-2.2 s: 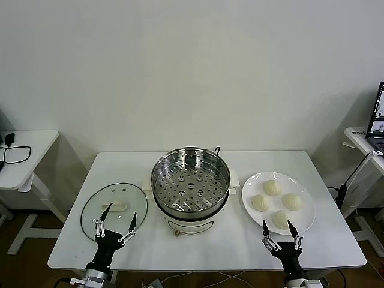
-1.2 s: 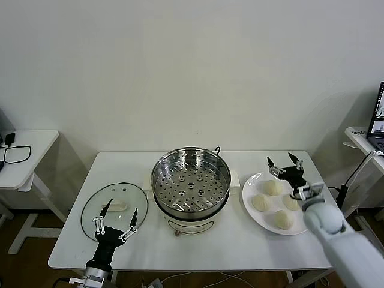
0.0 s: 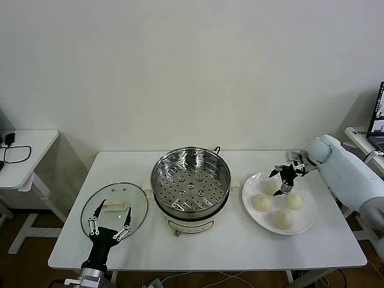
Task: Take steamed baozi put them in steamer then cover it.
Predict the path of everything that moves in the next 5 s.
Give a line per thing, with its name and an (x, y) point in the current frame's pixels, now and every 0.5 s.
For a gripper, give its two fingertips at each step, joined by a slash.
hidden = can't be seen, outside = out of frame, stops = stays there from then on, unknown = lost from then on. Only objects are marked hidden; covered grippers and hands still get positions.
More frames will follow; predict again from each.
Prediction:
white steamed baozi: (272, 187) (272, 187) (273, 185) (261, 172) (220, 149) (192, 165) (188, 169) stops
robot's right gripper: (274, 179)/(278, 197) (274, 180)/(279, 198) (275, 180)/(279, 194) (256, 155)/(264, 169) (202, 148)/(217, 157) (184, 165)/(200, 168) (180, 169)/(201, 172) (198, 156)/(220, 165) (252, 162)/(265, 181) (265, 186)/(273, 205) (261, 193)/(267, 211)

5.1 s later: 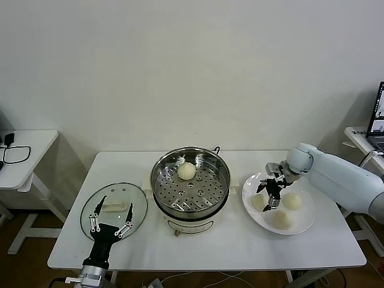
white steamed baozi: (261, 202) (261, 200) (258, 186) (232, 164) (192, 168) (175, 184) (173, 191) stops
robot's right gripper: (260, 193)/(266, 212) (260, 195)/(265, 211) (260, 179)/(265, 193) (225, 151)/(232, 166) (183, 166)/(191, 180) (172, 182)/(179, 195) (170, 181)/(179, 200) (200, 161)/(211, 180) (267, 177)/(280, 196) (285, 202)/(298, 222) (283, 210)/(294, 230)

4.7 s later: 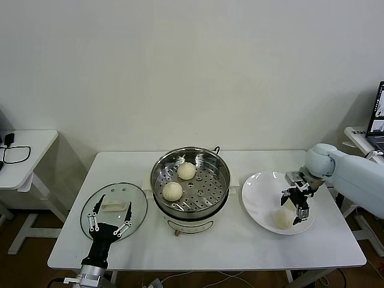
white steamed baozi: (282, 220) (282, 220) (281, 211) (248, 171) (209, 172) (199, 195) (197, 200) stops
robot's right gripper: (285, 206)/(297, 226) (283, 211)/(293, 229) (280, 201)/(289, 216) (239, 155)/(253, 168) (202, 172)/(221, 178) (193, 196)/(212, 195) (191, 203)/(210, 199) (190, 199)/(213, 193) (219, 156)/(242, 165) (283, 162)/(297, 180) (297, 184)/(307, 202)

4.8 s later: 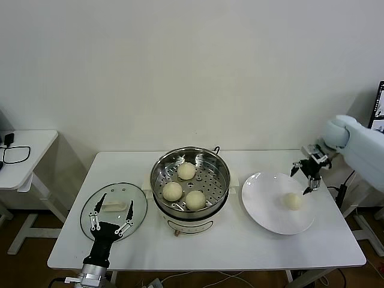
white steamed baozi: (292, 202) (292, 202) (291, 197) (289, 191) (264, 178) (226, 166) (209, 175) (209, 179) stops
robot's left gripper: (105, 195)/(132, 203) (103, 196)/(131, 203) (102, 196)/(130, 203) (103, 195)/(131, 203) (106, 195)/(134, 202) (105, 195)/(133, 203) (103, 194)/(132, 202) (102, 194)/(130, 202) (102, 194)/(130, 201) (101, 192)/(129, 200) (99, 187)/(128, 195)
robot's right gripper: (296, 178)/(307, 196) (295, 189)/(304, 207) (292, 193)/(300, 210) (293, 191)/(300, 205) (266, 162)/(274, 176) (224, 159)/(233, 172) (208, 170)/(218, 182) (209, 173)/(218, 186) (208, 171)/(220, 188) (196, 163)/(207, 182) (190, 107)/(183, 131)

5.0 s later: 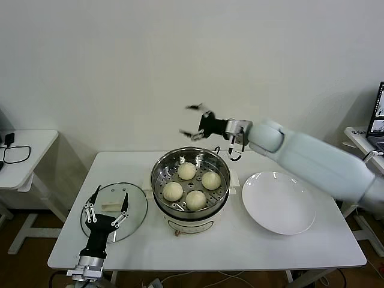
glass lid with white handle: (114, 212) (114, 212) (114, 212) (114, 212) (114, 212) (114, 212) (114, 212) (113, 212) (102, 205) (97, 171) (132, 172)
robot's left gripper: (99, 187)/(128, 195) (97, 184)/(122, 194) (99, 201)/(115, 213) (106, 202)/(116, 214) (109, 199)/(115, 211) (110, 193)/(115, 204) (113, 188)/(117, 200) (113, 190)/(115, 196) (104, 187)/(105, 189) (90, 154)/(92, 156) (146, 143)/(148, 146)
robot's right gripper: (190, 107)/(183, 131) (264, 105)/(241, 114) (305, 156)/(281, 155) (312, 178)/(288, 175) (313, 186)/(288, 183) (314, 189)/(289, 186) (316, 191)/(291, 187) (316, 190)/(291, 186) (313, 188)/(288, 185) (311, 187)/(286, 184) (308, 188)/(284, 185)

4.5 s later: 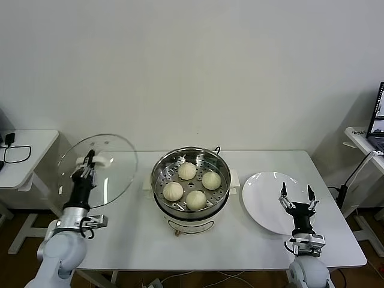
glass lid with white handle: (97, 171) (132, 172) (167, 174) (194, 175) (192, 178) stops
robot's left gripper: (90, 154)/(92, 156) (146, 143)/(148, 146) (187, 150)/(188, 153) (197, 152)/(197, 154) (195, 155)/(195, 157) (193, 157)/(193, 159) (192, 154)/(192, 160) (191, 152)/(191, 167) (177, 155)/(183, 174) (135, 148)/(156, 162) (110, 164)/(134, 171)
robot's right gripper: (311, 187)/(286, 184) (308, 188)/(284, 185) (305, 188)/(281, 185) (303, 189)/(279, 186) (302, 189)/(278, 186) (301, 188)/(278, 185) (301, 188)/(277, 185) (301, 186)/(277, 184) (295, 186)/(272, 185) (294, 191)/(271, 190) (291, 196)/(269, 195)

